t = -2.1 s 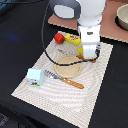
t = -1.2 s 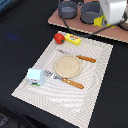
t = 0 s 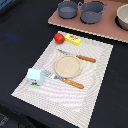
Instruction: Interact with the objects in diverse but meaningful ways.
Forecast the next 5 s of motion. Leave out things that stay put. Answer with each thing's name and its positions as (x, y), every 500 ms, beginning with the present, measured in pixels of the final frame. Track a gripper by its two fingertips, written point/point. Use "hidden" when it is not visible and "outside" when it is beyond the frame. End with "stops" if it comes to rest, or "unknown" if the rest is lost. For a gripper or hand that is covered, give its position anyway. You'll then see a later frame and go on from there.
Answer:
yellow cheese wedge: hidden hidden hidden hidden hidden hidden hidden (69, 1) (69, 6) (69, 9) (69, 9)
gripper: outside outside outside outside outside outside outside outside outside (75, 1)/outside (75, 2)/outside

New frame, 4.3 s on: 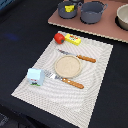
gripper: (74, 0)/outside (75, 1)/outside (74, 4)/outside (69, 9)/(61, 1) (63, 9)/(64, 0) (59, 6)/(67, 1) (56, 7)/(66, 3) (53, 11)/(63, 6) (52, 12)/(63, 7) (53, 13)/(64, 7) (53, 13)/(64, 8)

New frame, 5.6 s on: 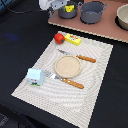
yellow cheese wedge: (69, 9) (69, 9) (68, 9) (66, 10) (62, 11) (53, 15) (46, 24) (39, 36) (35, 47) (34, 48) (34, 48)
gray frying pan: (68, 10) (67, 10) (66, 10) (64, 11) (61, 12) (51, 16) (44, 25) (37, 36) (32, 46) (31, 47) (31, 47)
gripper: (53, 14)/(63, 9) (55, 13)/(61, 10) (58, 11)/(58, 11) (58, 11)/(58, 11) (52, 10)/(52, 10) (43, 15)/(43, 15) (33, 25)/(33, 25) (24, 37)/(24, 37) (20, 48)/(20, 48) (17, 48)/(22, 46) (10, 34)/(27, 28)

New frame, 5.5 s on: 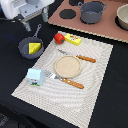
red toy tomato: (59, 39) (59, 39) (59, 39) (59, 39) (59, 39) (59, 39) (57, 41) (63, 34) (72, 18) (80, 5) hidden
gripper: (30, 26)/(45, 18) (47, 24)/(59, 15) (57, 29)/(68, 20) (56, 36)/(66, 27) (54, 40)/(64, 32) (53, 44)/(62, 36) (53, 45)/(60, 39) (61, 40)/(67, 35) (70, 22)/(76, 17) (79, 5)/outside outside

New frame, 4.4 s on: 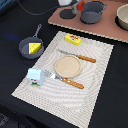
red toy tomato: (80, 5) hidden hidden (95, 1) (96, 4) (92, 13) (92, 13) (92, 13) (90, 13) stops
gripper: (77, 8)/(82, 2) outside outside (93, 3)/outside (95, 5)/outside outside outside outside (91, 6)/outside (86, 12)/(94, 4) (82, 15)/(90, 8)

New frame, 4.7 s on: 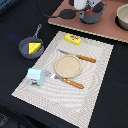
red toy tomato: (89, 13) (91, 13) (94, 13) (93, 13) (93, 13) (91, 14) (90, 15) stops
gripper: (84, 13)/(92, 6) (81, 17)/(89, 10) (79, 21)/(87, 14) (81, 20)/(89, 13) (83, 17)/(92, 9) (86, 14)/(89, 12) (88, 12)/(88, 12) (93, 0)/outside (90, 0)/outside (87, 4)/outside (86, 6)/outside

